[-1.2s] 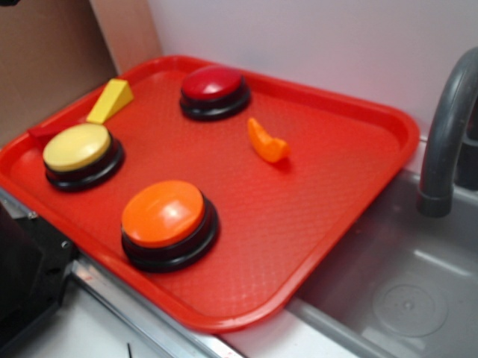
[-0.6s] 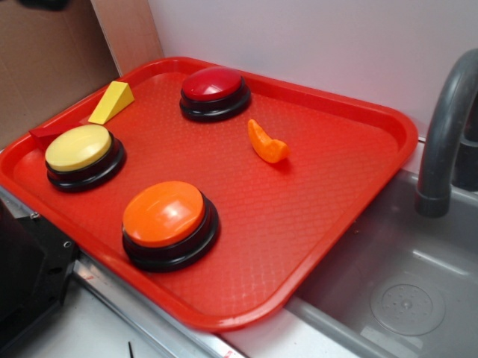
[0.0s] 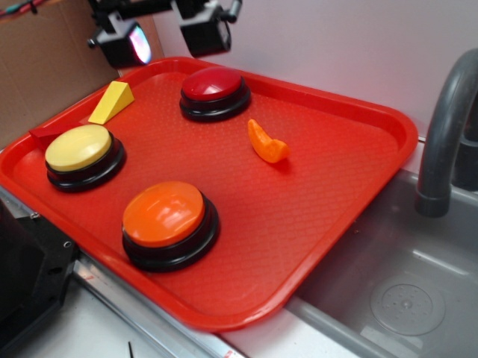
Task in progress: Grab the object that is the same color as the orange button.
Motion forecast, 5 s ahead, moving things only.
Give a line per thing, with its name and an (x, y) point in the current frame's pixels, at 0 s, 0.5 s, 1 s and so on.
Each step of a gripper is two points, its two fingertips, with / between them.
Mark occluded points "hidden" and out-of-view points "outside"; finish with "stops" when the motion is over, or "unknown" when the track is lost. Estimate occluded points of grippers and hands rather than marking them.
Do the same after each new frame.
orange toy fruit slice: (267, 142) (267, 142) (267, 142) (267, 142) (268, 144) (268, 145) (259, 141) (236, 110) (192, 68) (132, 40) (112, 37)
black two-finger gripper: (134, 61)/(202, 54) (146, 79)/(212, 65) (174, 107)/(240, 92) (202, 132)/(267, 115) (226, 147)/(292, 132) (246, 160)/(310, 149) (240, 157)/(286, 151) (220, 125)/(258, 125) (177, 79)/(212, 83) (117, 48)/(150, 54) (98, 46)/(129, 51)

